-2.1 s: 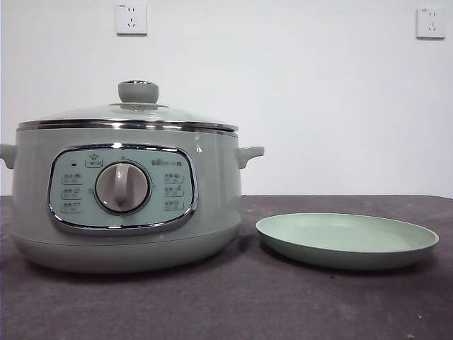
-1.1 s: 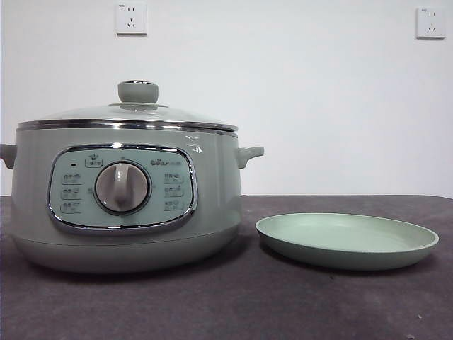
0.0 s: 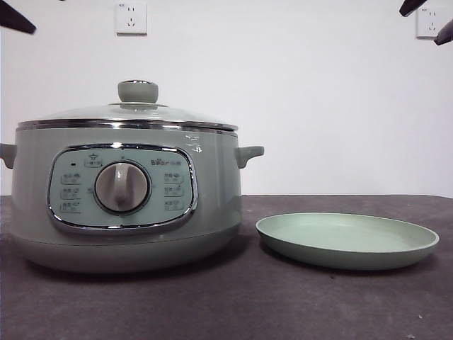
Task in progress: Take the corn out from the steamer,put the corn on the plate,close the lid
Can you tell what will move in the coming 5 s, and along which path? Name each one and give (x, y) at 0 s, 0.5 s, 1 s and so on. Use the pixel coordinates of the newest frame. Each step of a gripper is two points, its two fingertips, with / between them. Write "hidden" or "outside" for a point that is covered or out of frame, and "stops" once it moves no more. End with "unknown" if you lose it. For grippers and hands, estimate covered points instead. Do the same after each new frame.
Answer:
left gripper: (35, 31)/(64, 0) (88, 48)/(129, 18) (116, 71)/(153, 53) (121, 96)/(154, 90) (119, 92)/(152, 86) outside outside outside outside outside outside
right gripper: (402, 14)/(436, 42) (402, 14)/(436, 42) (402, 14)/(436, 42) (400, 13)/(432, 41) (356, 10)/(387, 41) (229, 25)/(265, 59) (143, 88)/(193, 106) (111, 162)/(159, 166) (119, 190)/(152, 193) (153, 131)/(174, 129) (240, 52)/(265, 45)

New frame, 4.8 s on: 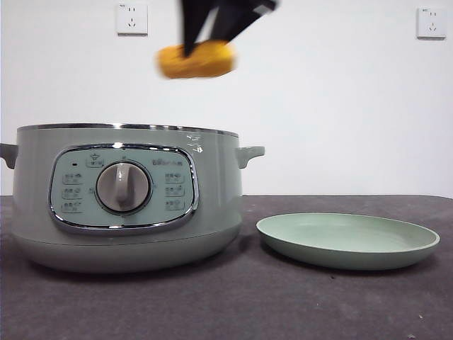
glass steamer lid: hidden (64, 0) (73, 0) (79, 0) (79, 0) (81, 2) (100, 43) (116, 79) (122, 99) (127, 111) (130, 115)
yellow corn cob: (196, 60) (315, 51) (331, 135) (339, 203) (348, 222) (361, 231) stops
left gripper: outside outside outside outside outside outside outside (113, 52)/(147, 51) (120, 75)/(152, 73) (123, 93)/(155, 88) (119, 87)/(161, 76)
right gripper: (187, 56)/(211, 51) (303, 49)/(329, 40) (318, 135)/(342, 129) (326, 205)/(348, 200) (335, 225)/(356, 218) (325, 225)/(372, 220) (325, 155)/(375, 155) (329, 94)/(380, 101) (333, 75)/(384, 84) stops

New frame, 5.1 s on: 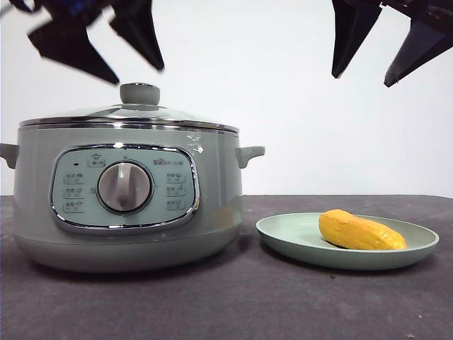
right gripper: (335, 77)/(387, 86) (357, 63)/(375, 67) (381, 33)/(385, 36) (413, 55)/(416, 58) (423, 63)/(427, 66) (423, 63)/(427, 66) (423, 63)/(427, 66) (423, 63)/(427, 66) (423, 63)/(427, 66) (423, 63)/(427, 66) (429, 59)/(433, 61)

